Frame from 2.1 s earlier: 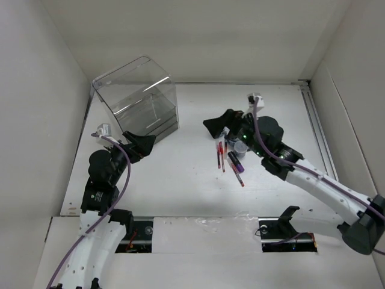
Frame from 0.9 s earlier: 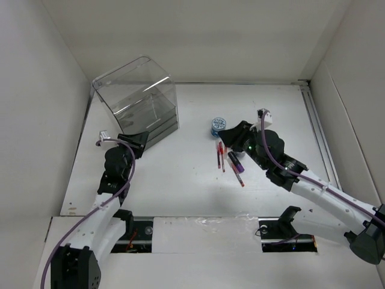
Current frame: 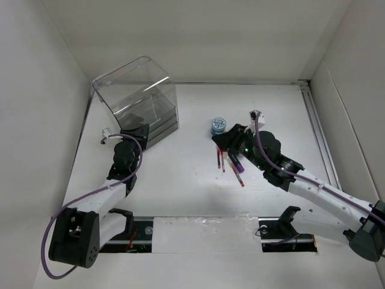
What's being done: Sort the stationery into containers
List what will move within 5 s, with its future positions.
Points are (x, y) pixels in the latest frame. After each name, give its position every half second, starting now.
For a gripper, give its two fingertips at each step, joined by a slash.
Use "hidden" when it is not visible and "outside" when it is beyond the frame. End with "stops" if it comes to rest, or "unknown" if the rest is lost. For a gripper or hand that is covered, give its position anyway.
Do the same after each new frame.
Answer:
clear hinged organizer lid: (137, 96) (137, 95) (137, 95) (137, 92) (137, 89) (137, 83) (136, 87) (135, 94) stops
left gripper: (137, 128)/(149, 124) (138, 128)/(149, 124) (139, 128)/(150, 124) (142, 126)/(152, 122) (145, 123)/(154, 119) (142, 112)/(150, 108) (134, 94)/(139, 91) (128, 98)/(132, 97) (130, 117)/(134, 116) (132, 129)/(135, 128) (133, 135)/(136, 135)
right gripper: (212, 138)/(217, 135) (210, 139)/(215, 136) (209, 140)/(214, 137) (208, 141)/(214, 138) (208, 142)/(214, 139) (203, 142)/(206, 140) (197, 142)/(198, 140) (175, 135)/(178, 132) (156, 127)/(161, 124) (154, 124)/(159, 120) (154, 124)/(158, 120)

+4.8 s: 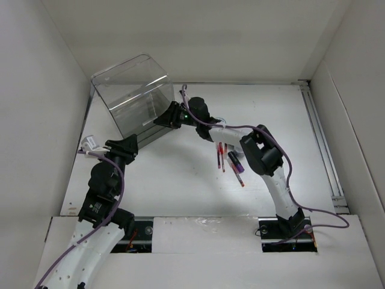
right gripper: (153, 122)/(158, 119) (155, 125)/(159, 122) (155, 121)/(159, 118) (155, 117)/(159, 115) (156, 119)/(157, 117) (157, 113)/(158, 112) (157, 106)/(159, 104) (155, 114)/(158, 111) (151, 119)/(155, 115) (152, 118)/(154, 116) (154, 118)/(155, 116)

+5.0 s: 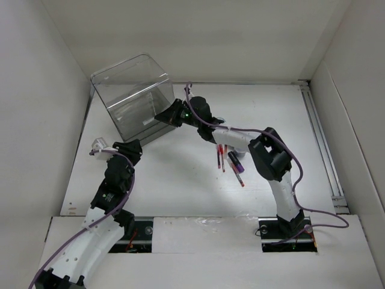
right gripper: (154, 118)/(155, 116) (156, 114)/(157, 112) (158, 110)/(159, 108) (159, 110)/(161, 107) (160, 111)/(163, 107) (155, 119)/(159, 115) (151, 119)/(155, 115) (151, 119)/(154, 115) (153, 119)/(155, 116) stops

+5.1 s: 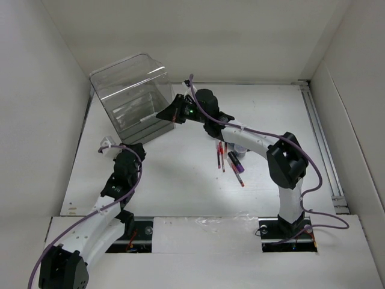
clear hinged organizer lid: (133, 92) (133, 92) (133, 91) (133, 90) (133, 88) (132, 80) (125, 66) (120, 59) (114, 53) (107, 44) (105, 41)
left gripper: (138, 144)/(141, 143) (138, 134)/(142, 134) (136, 125)/(140, 124) (134, 122)/(137, 122) (131, 115)/(134, 114) (126, 102)/(130, 101) (118, 84)/(122, 83) (107, 71)/(110, 71) (105, 57)/(109, 56) (101, 49)/(105, 49) (102, 49)/(106, 49)
right gripper: (156, 117)/(157, 115) (156, 116)/(157, 115) (156, 115)/(157, 114) (156, 114)/(157, 113) (158, 113)/(159, 111) (162, 120)/(168, 116) (169, 127)/(175, 123) (174, 126)/(180, 122) (176, 127)/(182, 123) (180, 126)/(186, 123) (186, 124)/(196, 124)

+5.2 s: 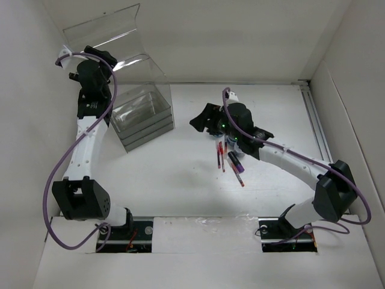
blue jar with patterned lid: (218, 127) (218, 127) (218, 127) (218, 127) (186, 113) (154, 106) (148, 108) stops
left gripper: (103, 51)/(108, 52) (106, 58)/(111, 58) (115, 79)/(119, 78) (123, 114)/(127, 113) (126, 128)/(130, 127) (127, 131)/(132, 131) (128, 132)/(133, 131) (130, 132)/(135, 131) (138, 132)/(142, 131) stops
right gripper: (189, 123)/(202, 125) (204, 120)/(216, 124) (205, 123)/(220, 125) (208, 126)/(225, 129) (178, 111)/(193, 117) (148, 108)/(161, 112) (144, 114)/(156, 114) (160, 111)/(172, 112) (224, 103)/(235, 110) (222, 124)/(237, 130) (224, 131)/(240, 136)

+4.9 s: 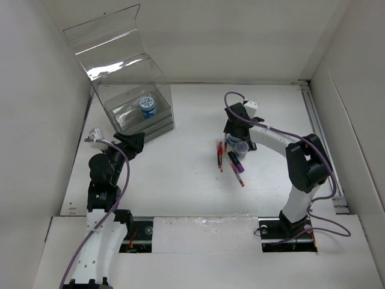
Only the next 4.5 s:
blue jar with patterned lid: (235, 136) (210, 126) (139, 106) (133, 116) (130, 116) stops
left gripper: (141, 133)/(145, 132) (136, 130)/(140, 129) (119, 121)/(123, 121) (118, 121)/(123, 121) (124, 121)/(132, 120) (128, 115)/(139, 114) (122, 87)/(136, 89) (116, 59)/(134, 63) (62, 23)/(92, 25) (8, 11)/(49, 2)
right gripper: (226, 132)/(242, 136) (202, 123)/(218, 129) (134, 100)/(149, 110) (131, 110)/(144, 118) (152, 97)/(164, 110) (174, 91)/(184, 106) (199, 111)/(211, 122) (224, 132)/(237, 138) (222, 130)/(235, 135) (219, 130)/(231, 135)

